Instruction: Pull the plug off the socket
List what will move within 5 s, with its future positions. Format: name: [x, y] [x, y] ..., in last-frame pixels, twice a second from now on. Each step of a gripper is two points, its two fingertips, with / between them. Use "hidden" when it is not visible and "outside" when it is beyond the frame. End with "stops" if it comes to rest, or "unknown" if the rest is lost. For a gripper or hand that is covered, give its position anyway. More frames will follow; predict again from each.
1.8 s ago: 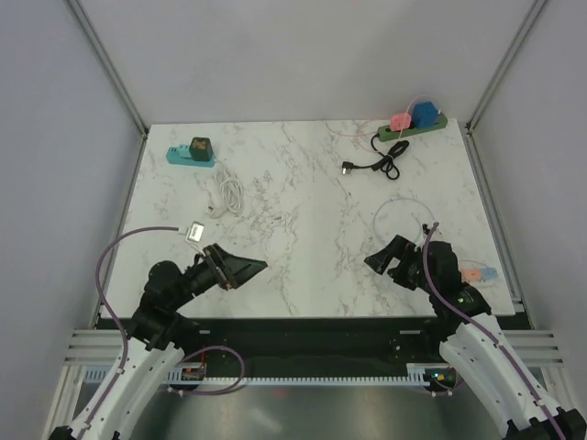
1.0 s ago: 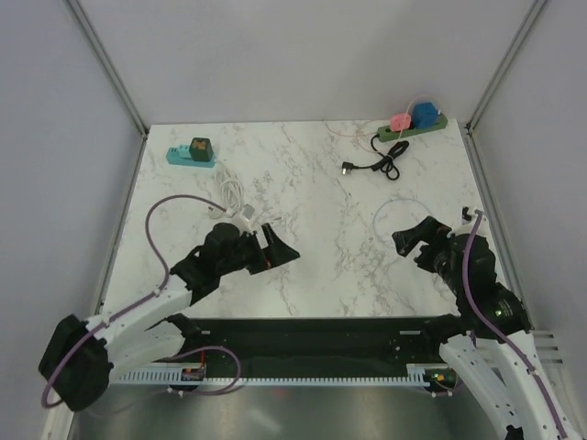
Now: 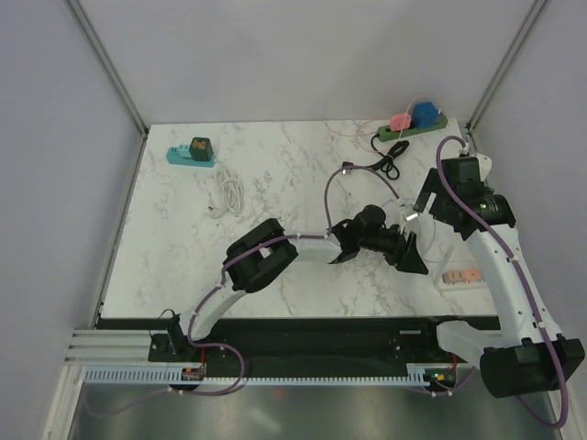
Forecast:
white triangular socket: [463, 272] [463, 272] [463, 272] [463, 272] [462, 272] [459, 273] [428, 264] [401, 258] stops
light blue plug: hidden hidden hidden [489, 273] [489, 273] hidden hidden hidden [413, 244] stops
salmon orange plug: [473, 274] [477, 274] [478, 274] [479, 275] [477, 275] [470, 276] [437, 267] [410, 260] stops
brownish pink plug: [454, 277] [459, 277] [461, 277] [461, 278] [460, 279] [457, 282] [429, 276] [404, 271] stops
thin light blue cable: [413, 229] [413, 229] [413, 229] [413, 229] [412, 229] [410, 229] [397, 223] [385, 219] stops
robot's left gripper: [419, 264]/[428, 273] [438, 271]/[446, 276] [443, 273]/[452, 278] [419, 263]/[430, 274] [409, 263]/[417, 279] [377, 237]/[385, 248] [375, 237]/[383, 248] [377, 241]/[384, 251] [382, 248]/[391, 258] [383, 241]/[393, 250] [370, 238]/[381, 242]
robot's right gripper: [424, 206]/[458, 219] [419, 195]/[452, 209] [425, 189]/[459, 204] [455, 203]/[482, 227] [493, 238]/[511, 267] [469, 252]/[486, 280] [421, 243]/[442, 267] [384, 247]/[411, 262] [400, 230]/[430, 244] [408, 236]/[438, 250] [404, 238]/[434, 250]

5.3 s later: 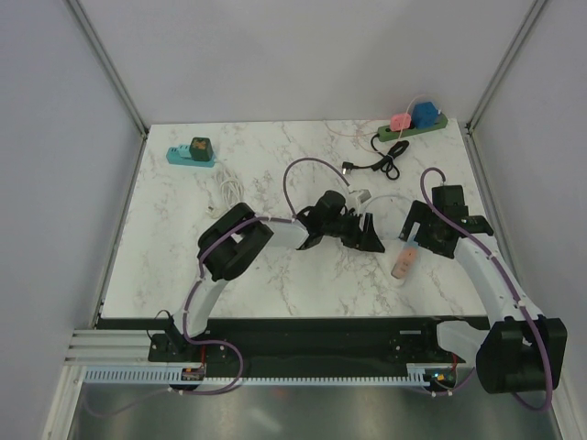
white triangular socket: [396, 258] [396, 258] [397, 258] [397, 258] [398, 258] [389, 263] [355, 267] [332, 266] [326, 265] stops
light blue plug: [413, 244] [413, 244] [413, 244] [414, 244] [415, 244] [413, 255] [376, 257] [351, 256] [346, 254] stops
salmon orange plug: [407, 257] [407, 257] [408, 257] [408, 257] [409, 257] [400, 264] [366, 267] [343, 268] [338, 267] stops
brownish pink plug: [400, 269] [400, 269] [400, 269] [400, 269] [401, 269] [386, 273] [354, 279] [334, 281] [330, 280] stops
thin light blue cable: [385, 217] [386, 217] [386, 218] [387, 218] [387, 218] [387, 220] [371, 225] [347, 229] [342, 228] stops
robot's left gripper: [372, 247]/[384, 251] [364, 248]/[379, 253] [358, 261]/[369, 266] [369, 261]/[383, 263] [380, 259]/[392, 259] [379, 256]/[381, 256] [337, 269]/[341, 269] [315, 267]/[319, 267] stops
robot's right gripper: [402, 238]/[432, 250] [402, 238]/[431, 250] [402, 236]/[431, 249] [411, 234]/[440, 249] [409, 235]/[438, 251] [408, 236]/[436, 253] [373, 252]/[399, 265] [341, 254]/[365, 268] [339, 245]/[355, 257] [337, 247]/[352, 258] [340, 249]/[349, 255]

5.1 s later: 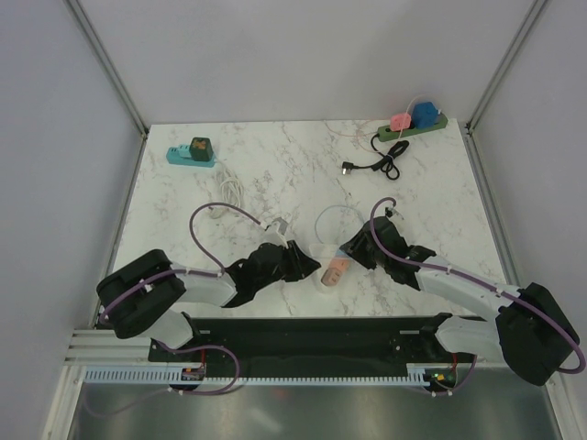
white triangular socket: [326, 262] [336, 262] [339, 260] [341, 259] [340, 266] [338, 271] [341, 284] [340, 280] [309, 271] [298, 265] [297, 263]
light blue plug: [345, 253] [353, 252] [354, 249] [352, 224] [374, 181] [407, 194] [414, 231] [415, 228] [425, 221] [426, 225] [426, 227]
salmon orange plug: [338, 265] [347, 265] [349, 263] [352, 261] [352, 269] [350, 275] [350, 291] [346, 291] [317, 277] [307, 268] [306, 265]
brownish pink plug: [330, 277] [339, 277] [343, 275] [344, 273] [342, 281] [338, 287] [336, 301] [330, 301] [305, 289] [298, 280] [298, 279]
thin light blue cable: [338, 226] [341, 226] [341, 225] [341, 225] [338, 224] [341, 226] [344, 233] [343, 232] [348, 231] [352, 232] [353, 232]
robot's left gripper: [313, 264]/[318, 263] [322, 263]/[327, 262] [322, 263]/[328, 262] [325, 259]/[331, 259] [329, 266]/[334, 267] [324, 269]/[329, 270] [325, 274]/[329, 275] [326, 288]/[328, 291] [281, 261]/[287, 262] [282, 263]/[287, 263] [279, 266]/[284, 265]
robot's right gripper: [342, 248]/[349, 254] [351, 247]/[359, 253] [355, 245]/[362, 250] [356, 226]/[363, 231] [330, 155]/[337, 161] [421, 182]/[428, 189] [412, 231]/[419, 237] [407, 226]/[414, 232] [428, 214]/[436, 220] [424, 215]/[447, 234] [397, 188]/[422, 203]

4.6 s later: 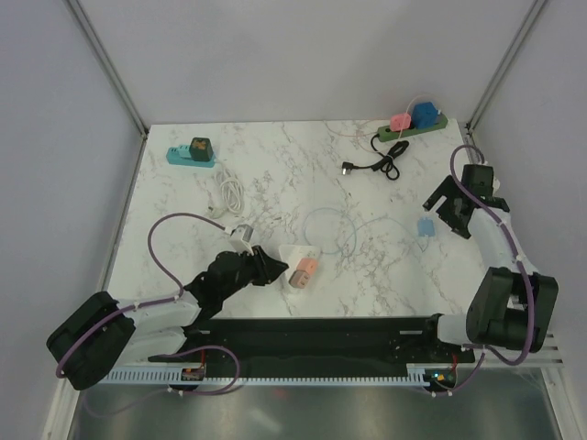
salmon orange plug: [307, 266] [306, 265] [305, 265] [305, 265] [306, 265] [307, 264] [314, 261] [325, 251] [343, 237] hidden hidden
brownish pink plug: [299, 279] [298, 279] [297, 279] [297, 279] [297, 278] [299, 277] [307, 274] [312, 273] [308, 273] stops
robot's right gripper: [428, 209]/[452, 228] [379, 200]/[401, 215] [304, 252]/[330, 259] [301, 253]/[324, 266] [294, 260]/[312, 271] [302, 263]/[309, 268] [311, 257]/[319, 262] [305, 253]/[314, 256] [330, 238]/[339, 240] [426, 237]/[435, 243] [464, 213]/[472, 221]

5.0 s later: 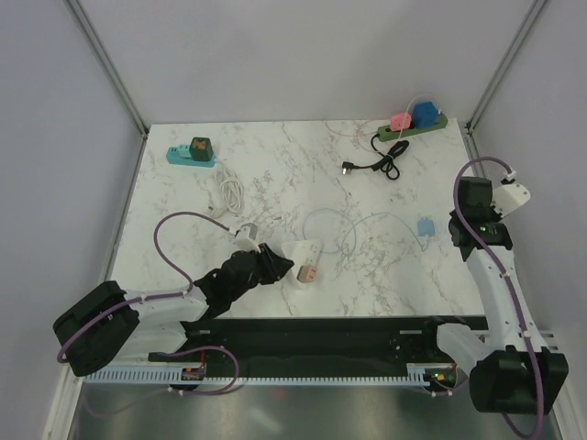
robot's right gripper: [466, 213]/[473, 221] [451, 228]/[455, 235] [444, 225]/[449, 234] [452, 220]/[465, 241] [410, 196]/[434, 211] [310, 263]/[337, 263] [307, 268]/[328, 272] [299, 270]/[317, 276] [301, 272]/[308, 276] [308, 275]/[315, 278] [303, 271]/[312, 273]

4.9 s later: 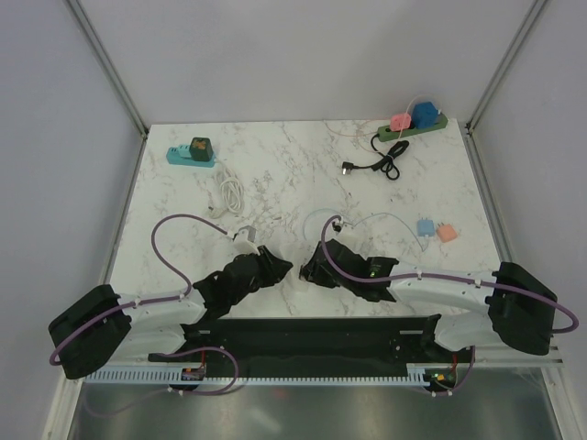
white triangular socket: [301, 261] [301, 261] [301, 260] [301, 259] [302, 259] [302, 258] [301, 259] [288, 261] [284, 242] [304, 228] [312, 226]
brownish pink plug: [307, 272] [362, 211] [430, 206] [423, 224] [412, 225] [406, 230] stops
robot's left gripper: [284, 264]/[289, 263] [284, 263]/[290, 261] [285, 262]/[290, 261] [285, 261]/[291, 260] [285, 261]/[291, 260] [286, 261]/[291, 260] [286, 261]/[291, 260] [271, 265]/[277, 264] [259, 240]/[265, 238] [295, 224]/[300, 221] [285, 232]/[306, 225]
robot's right gripper: [303, 271]/[311, 273] [331, 207]/[339, 210] [444, 196]/[449, 204] [414, 220]/[418, 226] [408, 220]/[412, 226] [403, 221]/[410, 234] [410, 215]/[424, 231] [422, 216]/[444, 230] [403, 226]/[424, 235] [396, 239]/[416, 247] [393, 241]/[413, 249]

